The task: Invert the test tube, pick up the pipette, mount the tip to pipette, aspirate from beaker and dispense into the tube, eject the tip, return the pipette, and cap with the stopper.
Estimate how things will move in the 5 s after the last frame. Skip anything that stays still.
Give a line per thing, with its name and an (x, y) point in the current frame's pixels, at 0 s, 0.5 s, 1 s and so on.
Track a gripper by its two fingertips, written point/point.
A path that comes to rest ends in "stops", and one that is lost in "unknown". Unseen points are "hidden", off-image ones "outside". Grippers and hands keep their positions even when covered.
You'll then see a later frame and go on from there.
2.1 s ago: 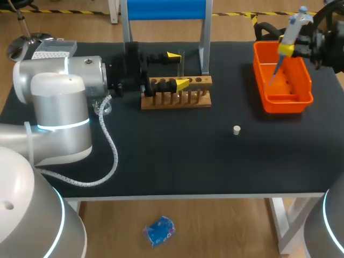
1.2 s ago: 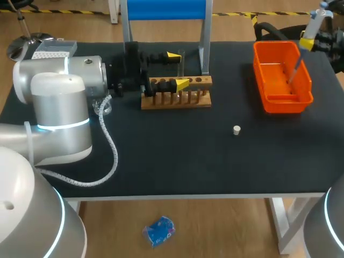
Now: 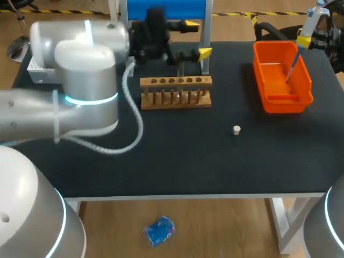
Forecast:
robot's left gripper: (199, 28)/(210, 49) (235, 8)/(245, 27) (248, 9)/(258, 27) outside/(270, 16) outside/(292, 7) (300, 0)/(302, 3) (301, 4)/(302, 5) (308, 4)/(308, 4) (314, 4)/(314, 4) (314, 6)/(314, 6) (314, 10)/(314, 10)

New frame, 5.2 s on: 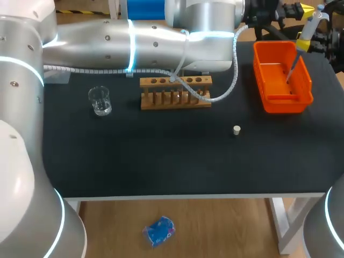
grey and blue pipette: (307, 35) (308, 35) (308, 34) (308, 32) (308, 31) (304, 35) (287, 51) (266, 67) (261, 72) (249, 83) (226, 93)
robot's left gripper: (314, 11)/(314, 11) (312, 13)/(312, 13) outside outside/(301, 8) (278, 2)/(289, 19) (266, 3)/(278, 23) (232, 27)/(246, 47) (198, 52)/(213, 72) (191, 55)/(205, 75) (187, 60)/(196, 83) (186, 65)/(193, 87)
robot's right gripper: (295, 40)/(295, 35) (295, 41)/(295, 36) (295, 37)/(296, 32) (295, 37)/(296, 32) (295, 37)/(296, 32) (294, 41)/(294, 36) (275, 57)/(274, 51) (252, 77)/(250, 71) (252, 78)/(251, 71) (237, 95)/(235, 88) (215, 107)/(213, 100)

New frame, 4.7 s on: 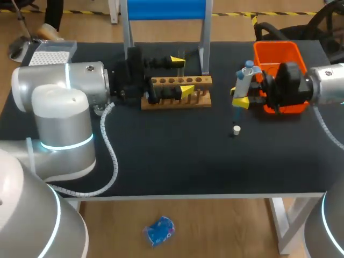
grey and blue pipette: (242, 89) (218, 95) (204, 92) (194, 89) (191, 88) (191, 88) (191, 87) (187, 81) (163, 64) (153, 46) (156, 46)
robot's left gripper: (186, 63)/(194, 86) (188, 64)/(195, 87) (191, 67)/(198, 89) (190, 70)/(198, 92) (191, 72)/(198, 91) (191, 74)/(197, 88) (194, 79)/(197, 85) (189, 72)/(191, 78) (165, 55)/(169, 59) (151, 33)/(157, 35) (154, 32)/(160, 35)
robot's right gripper: (231, 101)/(229, 94) (207, 107)/(205, 100) (193, 103)/(190, 96) (183, 102)/(181, 95) (180, 101)/(178, 95) (181, 101)/(178, 95) (181, 101)/(178, 95) (188, 105)/(181, 88) (207, 87)/(203, 65) (202, 70)/(205, 49) (201, 70)/(205, 50)

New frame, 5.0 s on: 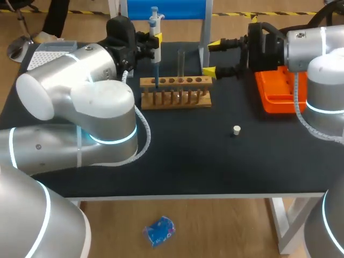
grey and blue pipette: (156, 46) (150, 38) (145, 30) (140, 23) (139, 18) hidden hidden hidden hidden hidden hidden
robot's left gripper: (154, 32)/(160, 35) (143, 27)/(150, 28) (139, 19)/(146, 20) (137, 16)/(144, 17) (135, 13)/(142, 13) (134, 8)/(141, 9) (135, 6)/(141, 7) (134, 6)/(141, 7) (135, 8)/(142, 9) (135, 8)/(142, 9) (136, 11)/(142, 11)
robot's right gripper: (201, 70)/(205, 50) (193, 60)/(202, 42) (186, 49)/(195, 35) (175, 40)/(187, 27) (169, 34)/(181, 22) stops

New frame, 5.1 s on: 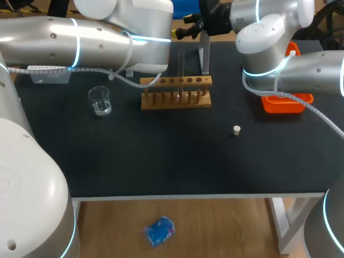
robot's left gripper: (136, 11)/(143, 12) (137, 13)/(144, 14) (133, 15)/(148, 16) (132, 17)/(156, 19) (137, 27)/(160, 35) (147, 34)/(164, 49) (154, 38)/(166, 54) (162, 39)/(169, 54) (162, 38)/(168, 52) (163, 40)/(169, 55) (166, 40)/(172, 55)
robot's right gripper: (169, 33)/(181, 21) (169, 33)/(181, 21) (169, 33)/(181, 21) (169, 33)/(181, 21) (172, 31)/(182, 18) (190, 43)/(193, 25) (199, 42)/(201, 25) (217, 68)/(217, 49) (219, 71)/(219, 51) (233, 92)/(232, 72) (249, 121)/(251, 102)

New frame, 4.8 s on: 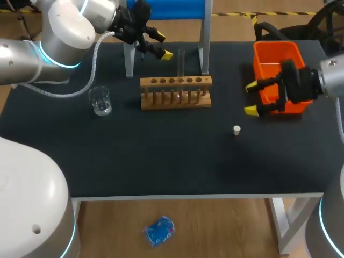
robot's right gripper: (243, 110)/(244, 91) (250, 130)/(255, 110) (246, 133)/(253, 113) (236, 140)/(245, 122) (234, 139)/(243, 123) (233, 136)/(241, 123) (232, 133)/(237, 124) (230, 132)/(235, 125) (231, 132)/(235, 125) (232, 132)/(235, 126) (233, 130)/(235, 127)

